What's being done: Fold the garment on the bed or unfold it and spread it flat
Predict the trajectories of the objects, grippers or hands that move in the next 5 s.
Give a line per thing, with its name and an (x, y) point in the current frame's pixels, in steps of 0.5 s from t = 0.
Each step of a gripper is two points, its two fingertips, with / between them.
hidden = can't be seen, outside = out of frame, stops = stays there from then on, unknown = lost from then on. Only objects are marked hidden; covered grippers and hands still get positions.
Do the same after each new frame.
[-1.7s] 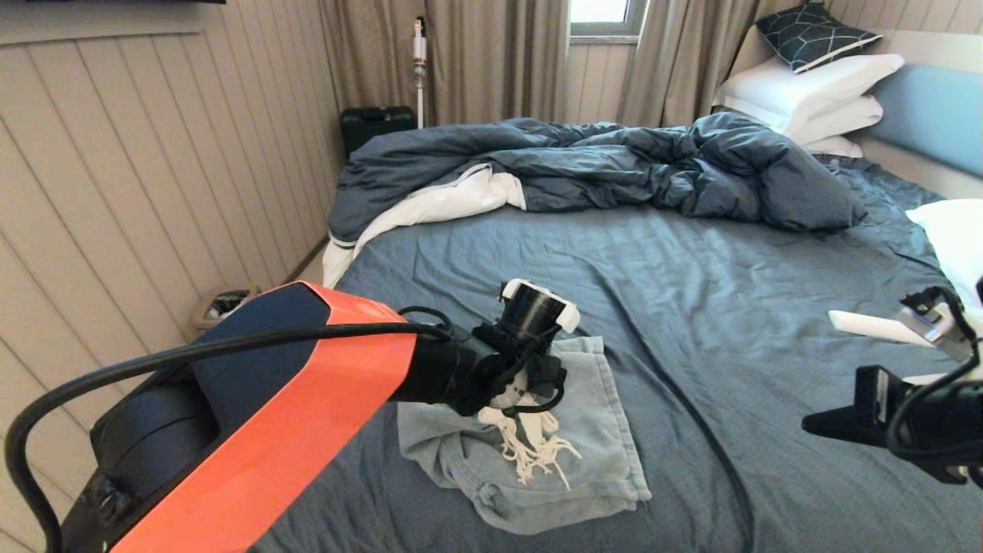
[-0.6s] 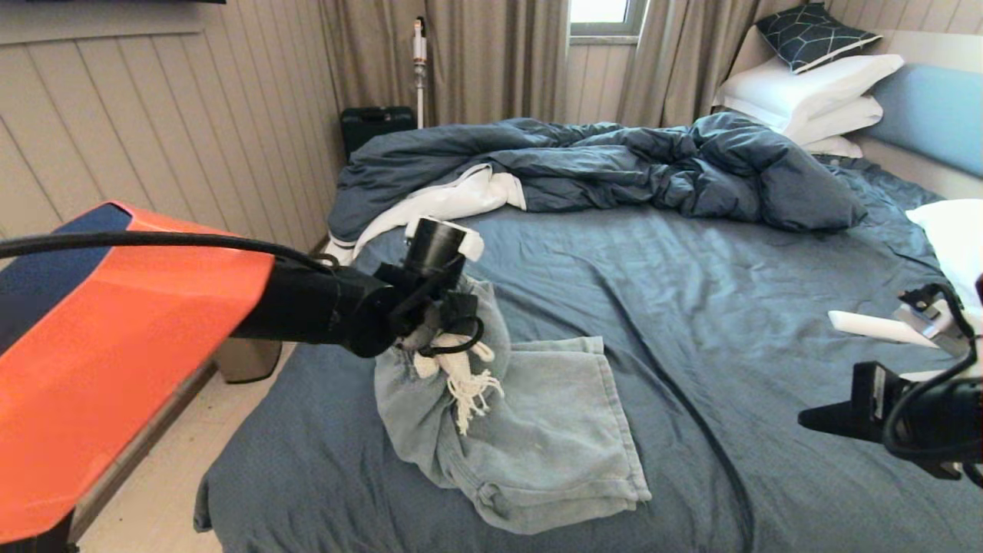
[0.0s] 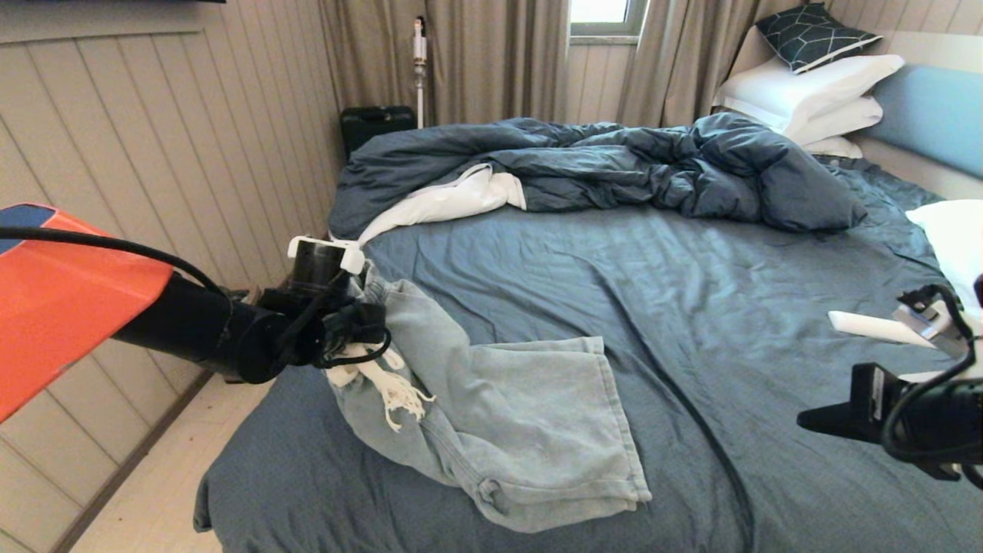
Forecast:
robot's left gripper: (355, 313)/(364, 314) (319, 339)/(328, 339) (312, 363)/(334, 364) (266, 344)/(316, 342) (243, 316)/(306, 312) (281, 309)/(325, 297) (303, 306)/(308, 304) (301, 322)/(336, 306) (311, 337)/(355, 316) (305, 324)/(354, 301) (297, 327)/(347, 303)

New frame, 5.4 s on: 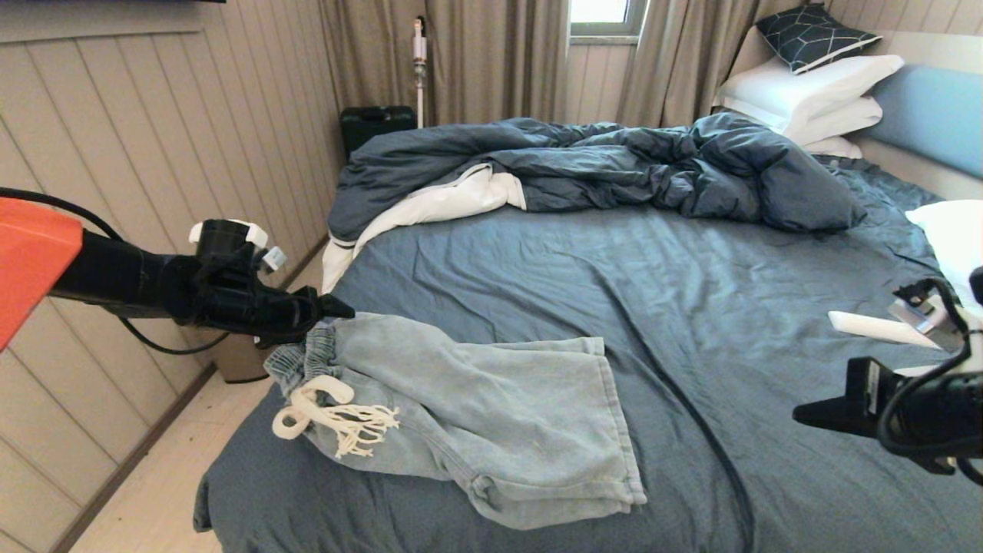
robot's left gripper: (303, 339)/(353, 315) (322, 348)/(372, 324) (340, 339)/(361, 329) (338, 290)/(341, 289) (336, 294)/(339, 292) (340, 290)/(342, 289) (347, 296)/(350, 295) (360, 293)/(362, 292) stops
robot's right gripper: (794, 413)/(796, 415) (795, 410)/(797, 412) (796, 411)/(799, 412) (795, 403)/(797, 405) (729, 377)/(732, 378) (652, 347)/(680, 361) (599, 340)/(642, 360) (571, 348)/(620, 368) (560, 349)/(611, 369) (566, 360)/(595, 371) (577, 366)/(581, 368)

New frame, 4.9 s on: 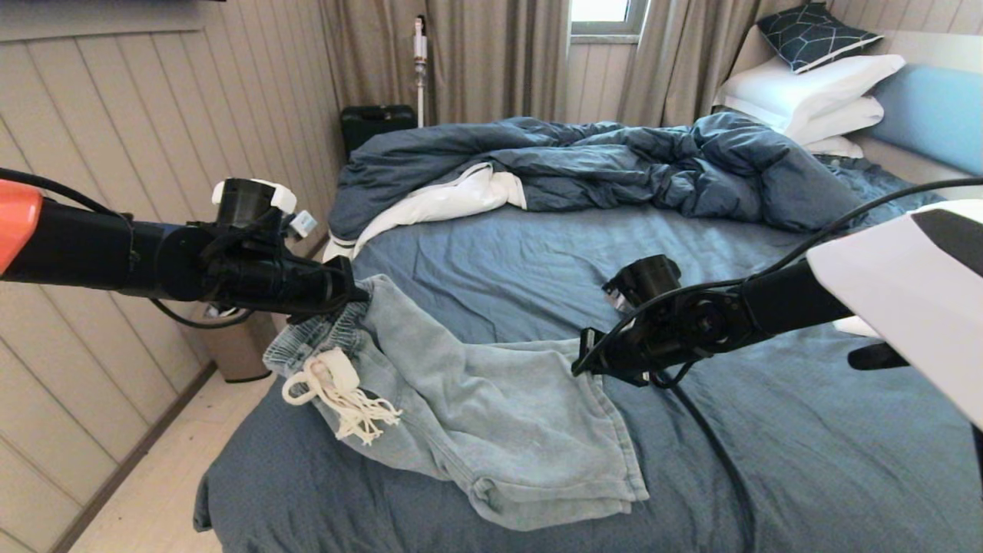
light blue denim shorts: (465, 404) (467, 397) (468, 368) (468, 316) (468, 276) (460, 241) (454, 207) (460, 211) (454, 226) (483, 230) (498, 267)
robot's left gripper: (363, 300)/(365, 299) (360, 289)/(362, 287) (345, 256)/(348, 255) (278, 184)/(281, 182) (165, 118)/(168, 114) (82, 57)/(86, 52) outside outside outside outside (334, 104)/(337, 102)
robot's right gripper: (576, 368)/(580, 369) (589, 342)/(593, 343) (614, 294)/(618, 296) (681, 232)/(685, 234) (826, 181)/(830, 186) (918, 150)/(921, 155) outside outside outside (857, 69)/(862, 73) (755, 137)/(760, 139)

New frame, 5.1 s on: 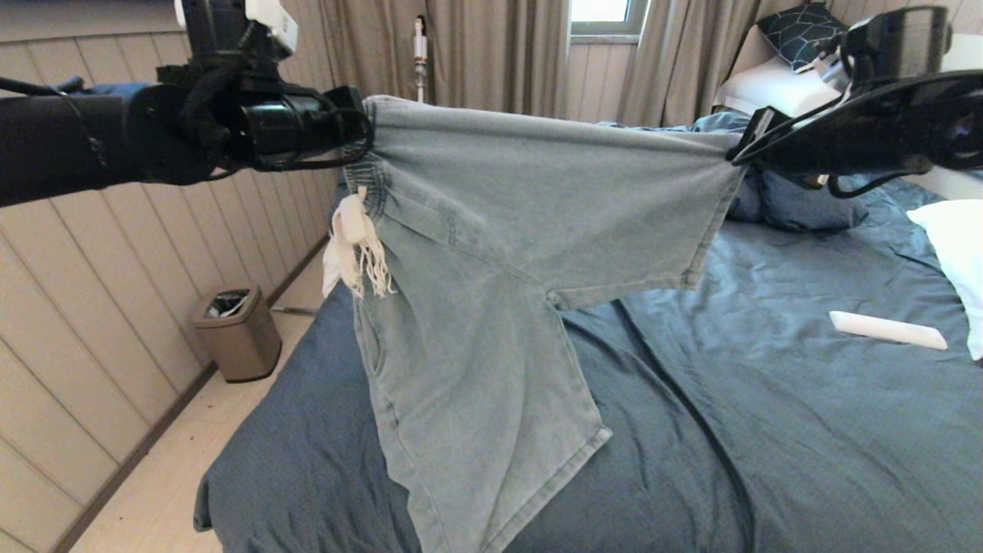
light blue denim shorts: (501, 280) (501, 319) (495, 341) (481, 364) stops
robot's left gripper: (346, 125)/(349, 124) (370, 177)/(373, 176) (375, 202)/(378, 201) (377, 216)/(380, 216) (379, 230)/(384, 229) (364, 229)/(399, 227) (325, 212)/(376, 206) (295, 233)/(345, 225) (279, 327)/(281, 326) (266, 355)/(268, 354) (266, 367)/(267, 367)
robot's right gripper: (738, 157)/(743, 159) (698, 213)/(702, 215) (685, 233)/(689, 235) (668, 236)/(697, 247) (663, 234)/(705, 250) (661, 230)/(710, 249) (667, 224)/(720, 245) (666, 247)/(715, 269) (667, 344)/(670, 345) (649, 407)/(652, 408) (600, 428)/(643, 431)

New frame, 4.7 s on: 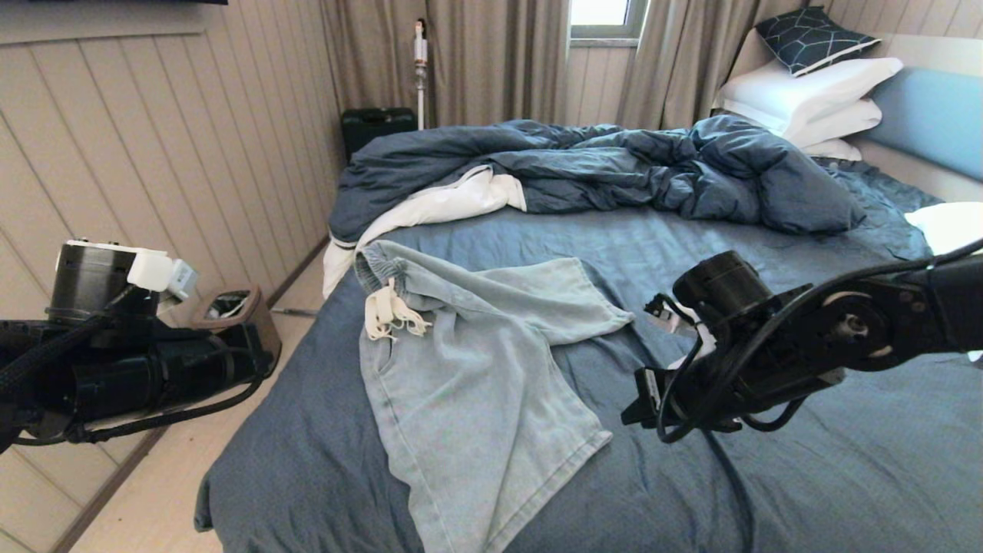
light blue denim shorts: (479, 370) (479, 370) (480, 371) (482, 372) (484, 373) (501, 368) (541, 360) (557, 363) stops
robot's left gripper: (264, 361)/(265, 360) (266, 370)/(268, 370) (272, 369)/(273, 368) (273, 369)/(275, 368) (275, 372)/(277, 371) (276, 374)/(278, 373) (277, 376)/(279, 375) (279, 379)/(280, 378) (282, 384)/(284, 383) (289, 382)/(290, 382) (312, 392)/(313, 391)
robot's right gripper: (629, 418)/(647, 420) (590, 430)/(639, 433) (563, 418)/(620, 422) (546, 430)/(607, 432) (576, 434)/(598, 435) (625, 397)/(631, 398) (701, 361)/(707, 362) (717, 365)/(739, 370) (698, 331)/(736, 345) (594, 289)/(596, 290) (485, 340)/(487, 340)

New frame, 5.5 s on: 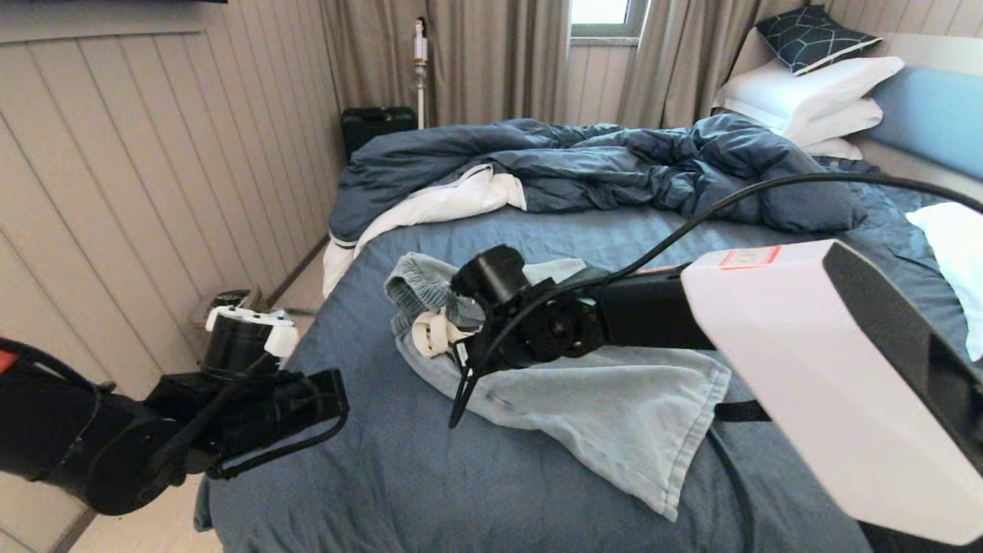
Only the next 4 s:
light blue denim shorts: (558, 364) (558, 364) (558, 364) (558, 364) (558, 364) (558, 364) (558, 364) (558, 364) (539, 371)
robot's left gripper: (335, 394)/(336, 394) (374, 370)/(376, 369) (398, 355)/(400, 355) (417, 355)/(418, 354) (399, 356)/(430, 342) (395, 367)/(440, 348) (404, 373)/(450, 353) (430, 367)/(432, 366) (397, 398)/(400, 397)
robot's right gripper: (480, 353)/(482, 352) (546, 312)/(548, 312) (627, 305)/(630, 304) (695, 332)/(697, 332) (697, 343)/(700, 343) (698, 348)/(700, 347) (703, 349)/(705, 348) (707, 346)/(709, 346) (718, 362)/(720, 362)

